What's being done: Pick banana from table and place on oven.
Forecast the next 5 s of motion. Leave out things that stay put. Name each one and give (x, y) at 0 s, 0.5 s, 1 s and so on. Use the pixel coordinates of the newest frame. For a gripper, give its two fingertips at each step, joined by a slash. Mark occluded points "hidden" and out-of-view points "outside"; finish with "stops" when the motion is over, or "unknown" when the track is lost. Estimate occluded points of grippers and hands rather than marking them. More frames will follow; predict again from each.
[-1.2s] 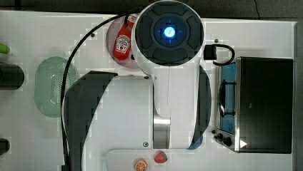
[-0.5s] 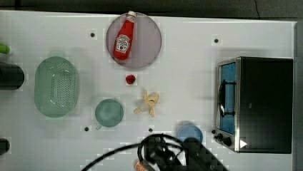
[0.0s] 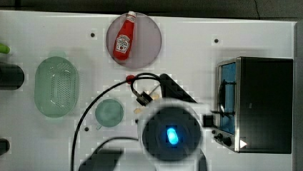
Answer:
peeled yellow banana: (149, 102) hidden hidden hidden hidden hidden hidden hidden (184, 90) (236, 84) (273, 99)
gripper: (172, 124)/(151, 103) (170, 116)/(153, 99) (162, 107)/(147, 93) (152, 115)/(139, 101) (148, 109)/(141, 101) (147, 107)/(142, 101) (149, 101)/(143, 95) (162, 93)/(156, 84) (182, 102)/(174, 91) (242, 99)/(233, 89) (289, 116)/(281, 108)

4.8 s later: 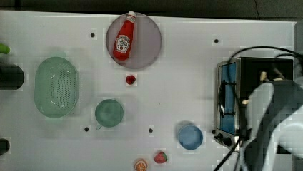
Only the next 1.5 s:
peeled yellow banana: (263, 91) (286, 109) (264, 111) hidden
gripper: (273, 104)/(265, 96) outside/(292, 112) (290, 120)/(268, 102) (275, 109)/(251, 92)

